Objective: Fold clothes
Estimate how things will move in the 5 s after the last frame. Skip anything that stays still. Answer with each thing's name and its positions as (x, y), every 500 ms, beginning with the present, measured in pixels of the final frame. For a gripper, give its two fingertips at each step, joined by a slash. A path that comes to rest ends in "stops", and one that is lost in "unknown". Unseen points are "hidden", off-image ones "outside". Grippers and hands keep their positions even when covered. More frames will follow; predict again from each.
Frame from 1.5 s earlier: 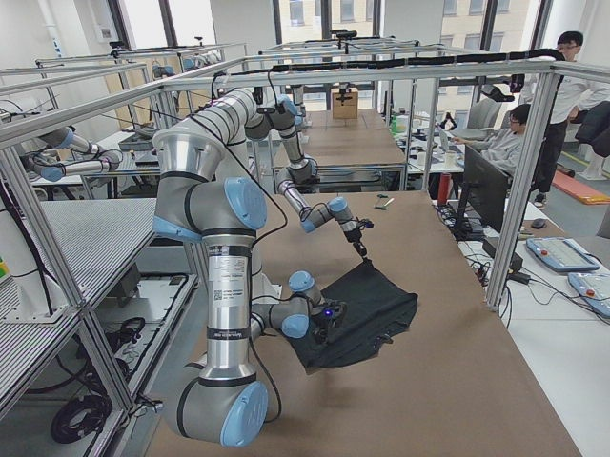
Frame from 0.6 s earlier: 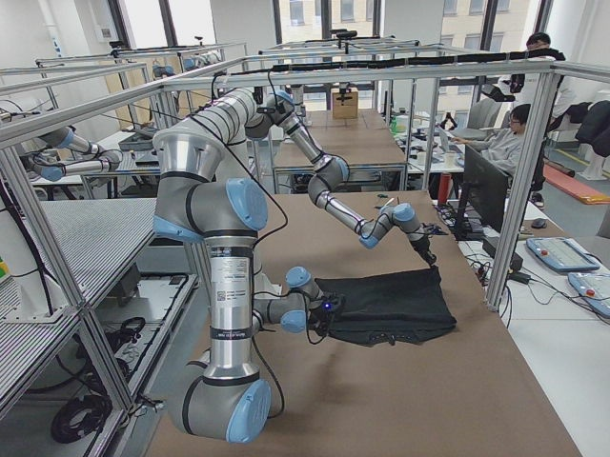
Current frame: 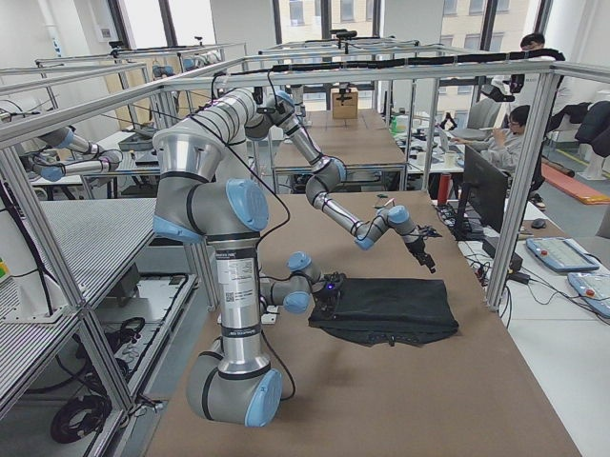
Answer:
left gripper: (323, 315)/(333, 313) (326, 313)/(333, 311) (328, 312)/(333, 309) (329, 314)/(333, 311) (329, 315)/(333, 312) (327, 315)/(331, 313) (324, 319)/(328, 317) (330, 325)/(334, 323) (342, 327)/(346, 324) (355, 328)/(359, 326) (365, 338)/(369, 336)
right gripper: (431, 273)/(436, 269) (421, 269)/(426, 266) (412, 265)/(416, 263) stops

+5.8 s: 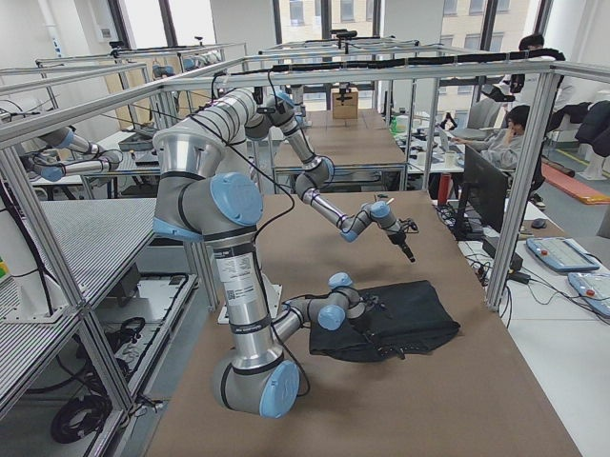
left gripper: (380, 355)/(384, 352) (394, 347)/(397, 344) (407, 339)/(411, 336) (416, 338)/(420, 335) (423, 342)/(427, 339) (413, 343)/(417, 340) (397, 343)/(401, 341) (372, 347)/(377, 345) (331, 355)/(339, 353) (318, 358)/(326, 357) (318, 360)/(326, 359)

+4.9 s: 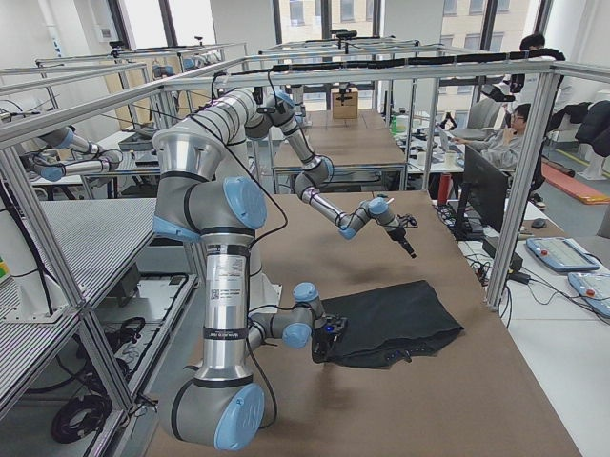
left gripper: (317, 360)/(326, 359) (319, 359)/(326, 358) (320, 359)/(326, 358) (320, 356)/(325, 355) (313, 342)/(318, 341) (307, 335)/(312, 334) (303, 334)/(307, 333) (298, 332)/(303, 331) (297, 332)/(302, 331) (297, 332)/(302, 331) (303, 330)/(308, 329)
right gripper: (413, 259)/(417, 256) (413, 259)/(417, 256) (413, 258)/(417, 255) (411, 258)/(415, 255) (398, 257)/(402, 255) (374, 263)/(379, 260) (341, 275)/(345, 273) (307, 287)/(311, 285) (303, 289)/(307, 287) (304, 289)/(307, 288) (310, 286)/(313, 285)

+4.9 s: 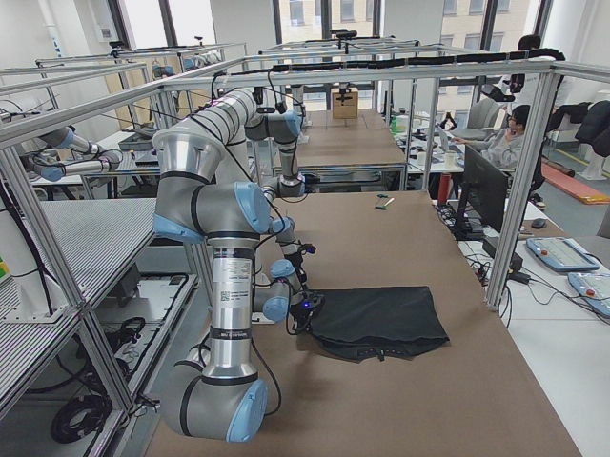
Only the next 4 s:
black T-shirt: (375, 321) (382, 320) (390, 318) (400, 317) (408, 318) (414, 318) stops
left gripper: (297, 332)/(302, 331) (320, 324)/(325, 323) (347, 315)/(352, 314) (383, 311)/(388, 310) (420, 318)/(425, 317) (445, 323)/(451, 321) (461, 335)/(467, 331) (480, 356)/(487, 351) (520, 415)/(527, 405)
right gripper: (304, 289)/(307, 288) (328, 278)/(330, 277) (353, 266)/(356, 265) (382, 261)/(385, 260) (411, 267)/(414, 266) (428, 271)/(431, 268) (431, 262)/(436, 259) (436, 244)/(441, 241) (422, 213)/(427, 211)

